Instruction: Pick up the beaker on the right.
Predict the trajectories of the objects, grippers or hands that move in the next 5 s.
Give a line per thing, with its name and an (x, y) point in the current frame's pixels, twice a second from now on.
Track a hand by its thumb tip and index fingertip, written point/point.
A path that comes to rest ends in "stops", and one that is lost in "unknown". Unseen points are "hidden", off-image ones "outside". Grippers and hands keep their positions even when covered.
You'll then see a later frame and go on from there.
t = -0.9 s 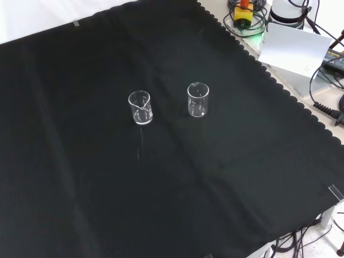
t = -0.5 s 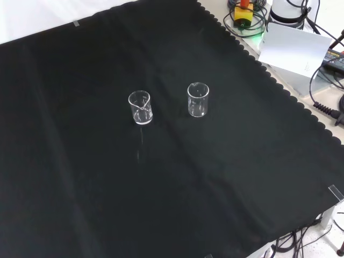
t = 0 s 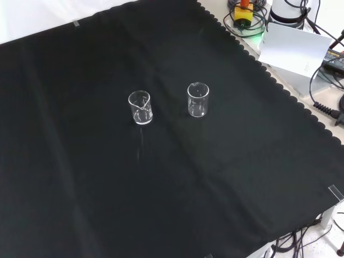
white robot hand: outside outside outside outside (157, 55)/(117, 51) (157, 73)/(116, 72) (158, 87)/(117, 89) (156, 91)/(115, 94) (156, 97)/(116, 101) (157, 99)/(117, 104) (158, 101)/(118, 107)

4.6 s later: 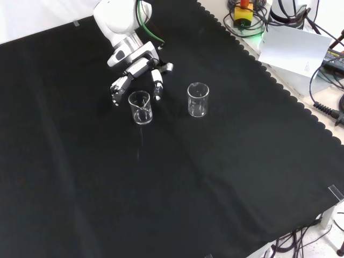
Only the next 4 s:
clear glass beaker: (141, 108) (141, 108) (141, 108) (141, 108) (141, 108) (141, 108) (143, 108) (140, 102) (140, 89)
white robot hand: (157, 99)/(117, 104) (158, 101)/(118, 107) (159, 103)/(120, 110) (158, 105)/(120, 113) (156, 107)/(121, 114) (155, 109)/(124, 116) (158, 110)/(130, 116) (156, 105)/(126, 107) (158, 94)/(126, 95)

